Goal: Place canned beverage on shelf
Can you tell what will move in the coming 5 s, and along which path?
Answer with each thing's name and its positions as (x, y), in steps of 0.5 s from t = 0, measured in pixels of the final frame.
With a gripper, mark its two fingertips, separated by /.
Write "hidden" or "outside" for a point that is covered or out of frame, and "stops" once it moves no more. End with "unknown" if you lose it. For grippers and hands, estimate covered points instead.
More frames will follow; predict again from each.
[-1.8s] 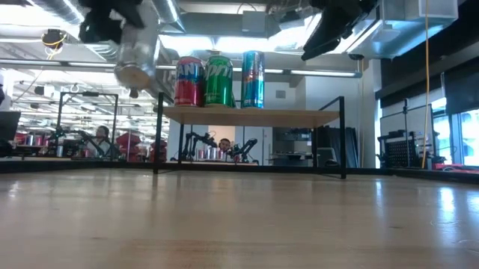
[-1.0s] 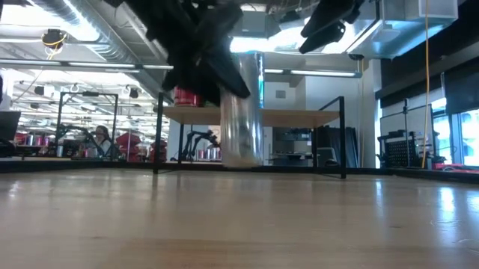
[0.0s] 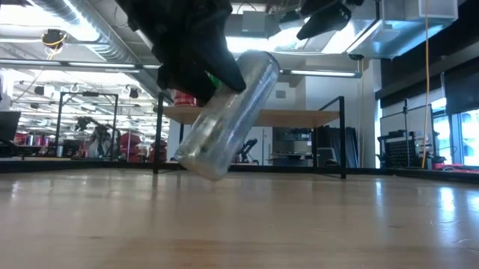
silver Celsius can: (228, 115) (247, 137) (266, 158) (284, 166) (303, 164) (322, 163) (326, 164) (321, 166) hidden hidden hidden
robot's left gripper: (227, 104)/(242, 87) (219, 111)/(231, 90) (208, 175)/(213, 164) (227, 172)/(234, 157) (235, 187)/(239, 186) (263, 168)/(272, 158) (269, 161)/(284, 146) (265, 188)/(288, 180) (276, 158)/(288, 151) (269, 91)/(279, 73) outside
robot's right gripper: (301, 17)/(298, 39) (302, 20)/(299, 46) (310, 25)/(302, 53) (317, 22)/(309, 51) (313, 26)/(307, 53) (313, 26)/(308, 53) (312, 27)/(308, 53) (311, 27)/(307, 53) (314, 22)/(309, 51) outside outside

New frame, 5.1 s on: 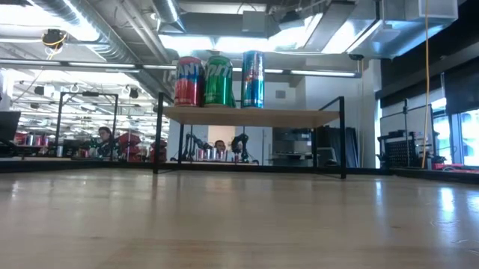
robot's right gripper: outside outside outside outside outside outside (285, 18)/(286, 29) (272, 57)/(272, 64) (267, 70)/(267, 76) (265, 71)/(264, 78) (266, 68)/(265, 76)

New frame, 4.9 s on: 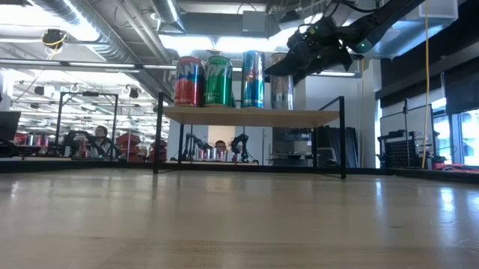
robot's right gripper: (265, 71)/(264, 79) (268, 41)/(267, 51) outside outside outside outside outside outside outside outside outside

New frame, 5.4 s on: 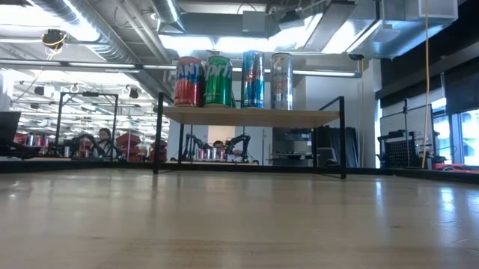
silver Celsius can: hidden hidden hidden hidden (159, 6) (236, 7) (271, 30) (289, 53) (282, 70) (281, 75) (282, 76)
robot's right gripper: outside outside outside outside outside outside outside/(283, 13) (281, 45)/(282, 55) (272, 66)/(274, 73) (270, 70)/(273, 78) (270, 69)/(276, 80)

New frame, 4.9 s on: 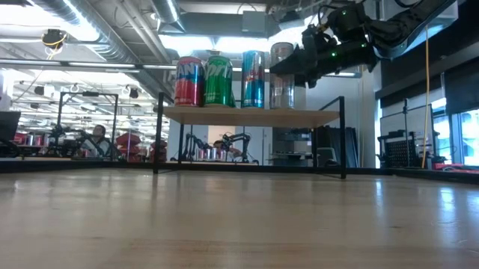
robot's left gripper: outside outside outside outside outside outside (138, 33)/(138, 32) (126, 15)/(125, 14) (107, 32)/(106, 31) (112, 49)/(111, 48) (115, 53)/(114, 52)
robot's right gripper: (270, 70)/(275, 81) (275, 59)/(282, 69) (284, 36)/(290, 48) outside/(283, 8) outside (286, 8)/(286, 8) (294, 12)/(294, 12) (326, 46)/(326, 46) (357, 60)/(357, 60) (367, 86)/(367, 86) (377, 75)/(377, 75)

